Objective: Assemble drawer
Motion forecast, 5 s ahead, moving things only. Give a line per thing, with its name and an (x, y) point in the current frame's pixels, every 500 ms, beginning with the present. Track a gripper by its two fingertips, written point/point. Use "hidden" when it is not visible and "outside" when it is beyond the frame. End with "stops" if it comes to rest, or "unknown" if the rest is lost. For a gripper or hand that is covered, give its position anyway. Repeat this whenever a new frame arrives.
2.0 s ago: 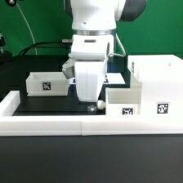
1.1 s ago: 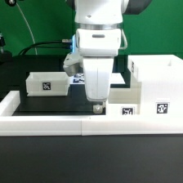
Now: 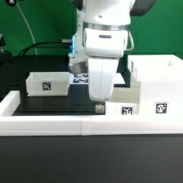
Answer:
gripper: (100, 110)/(101, 97) (90, 105)/(90, 93) (90, 105)/(91, 93) (94, 105)/(98, 93) (91, 106)/(93, 93) (87, 110)/(86, 95) (94, 108)/(92, 93) (101, 106)/(101, 92) (101, 106)/(101, 92) (93, 109)/(90, 94) (98, 111)/(94, 95)

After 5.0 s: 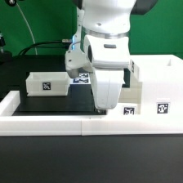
white drawer with knob: (125, 104) (124, 104) (123, 104) (126, 104) (133, 104) (137, 104) (137, 104) (138, 104) (142, 104) (144, 103) (145, 102)
gripper: (98, 111)/(94, 95) (97, 110)/(96, 93) (89, 110)/(88, 93) (100, 108)/(97, 89) (113, 107)/(113, 89) (106, 107)/(105, 89) (98, 103)/(99, 85) (107, 104)/(106, 86) (110, 103)/(109, 86) (110, 102)/(111, 84) (111, 101)/(112, 83)

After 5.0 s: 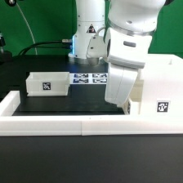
gripper: (111, 101)/(112, 83) (98, 102)/(99, 84) (93, 101)/(94, 82) (88, 102)/(90, 83) (93, 100)/(97, 81) (108, 99)/(112, 79) (116, 99)/(120, 79) (121, 97)/(125, 77) (119, 97)/(123, 78) (103, 100)/(106, 80) (106, 102)/(110, 82)

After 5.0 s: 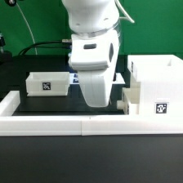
white drawer with knob: (144, 104) (145, 104) (148, 104) stops
gripper: (106, 102)/(110, 82) (113, 104)/(117, 84) (116, 104)/(119, 85) (118, 104)/(122, 84) (102, 104)/(107, 84) (88, 93)/(94, 75) (78, 79)/(86, 63) (77, 79)/(87, 64) (67, 65)/(89, 55) (62, 68)/(88, 61) (58, 69)/(84, 67)

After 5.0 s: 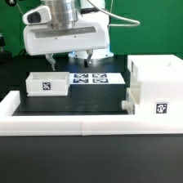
white drawer with knob: (48, 84) (48, 84) (48, 84) (48, 84) (48, 84) (45, 84) (44, 83) (46, 83) (58, 74) (83, 64) (84, 67)
gripper: (58, 69)/(84, 67) (58, 69)/(83, 67) (62, 75)/(87, 73) (52, 81)/(75, 80) (51, 85)/(74, 84) (59, 85)/(67, 85) (62, 85)/(64, 85) (62, 85)/(64, 85) (76, 74)/(78, 74) (102, 66)/(104, 65) (101, 66)/(102, 66)

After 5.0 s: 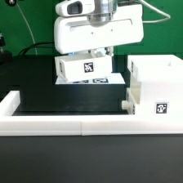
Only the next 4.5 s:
white drawer with knob: (84, 67) (90, 77) (94, 77) (98, 79) (102, 81) (104, 83) (106, 85) (109, 87) (112, 88) (114, 88)
gripper: (101, 66)/(102, 66) (98, 73)/(99, 73) (97, 74)/(97, 74) (93, 76)/(93, 75) (93, 77)/(93, 76) (94, 80)/(94, 79) (95, 81)/(95, 81) (98, 84)/(98, 84) (100, 84)/(99, 83) (103, 85)/(103, 85)

